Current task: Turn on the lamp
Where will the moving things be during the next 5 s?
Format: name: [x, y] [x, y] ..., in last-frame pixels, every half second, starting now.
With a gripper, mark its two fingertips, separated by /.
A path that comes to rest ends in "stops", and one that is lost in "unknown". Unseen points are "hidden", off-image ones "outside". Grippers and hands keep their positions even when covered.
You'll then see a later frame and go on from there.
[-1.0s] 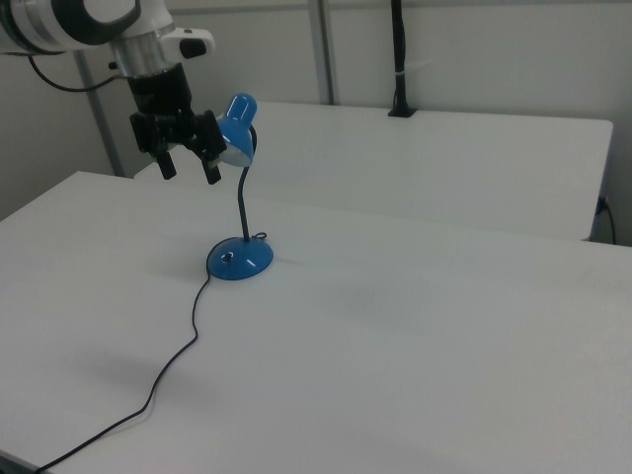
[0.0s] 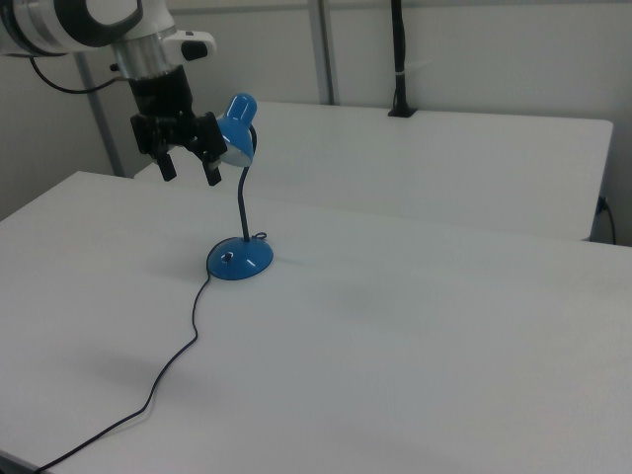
gripper: [216, 182]/[174, 179] [204, 188]/[184, 187] [195, 189]/[194, 189] [197, 189]/[197, 189] [190, 204]/[190, 204] [199, 219]/[199, 219] [210, 239]/[210, 239] [215, 246]/[215, 246] [220, 248]/[220, 248] [227, 253]/[227, 253] [230, 253]/[229, 253]

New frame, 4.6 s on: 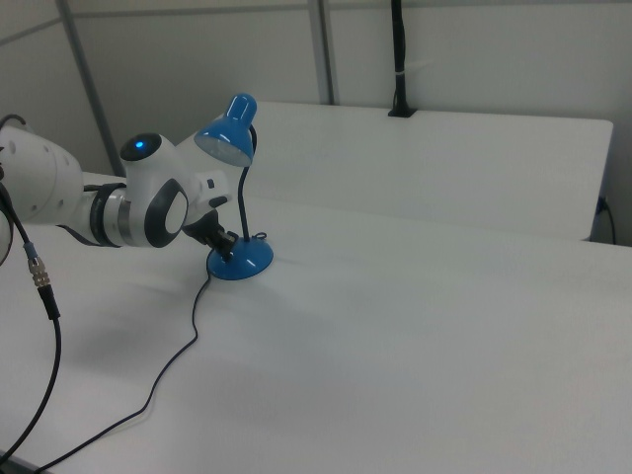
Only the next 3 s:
gripper: [227, 254]/[227, 254] [230, 253]/[230, 253] [233, 252]/[232, 252] [219, 264]/[219, 264] [185, 246]/[184, 246] [195, 211]/[173, 206] [201, 197]/[163, 189]

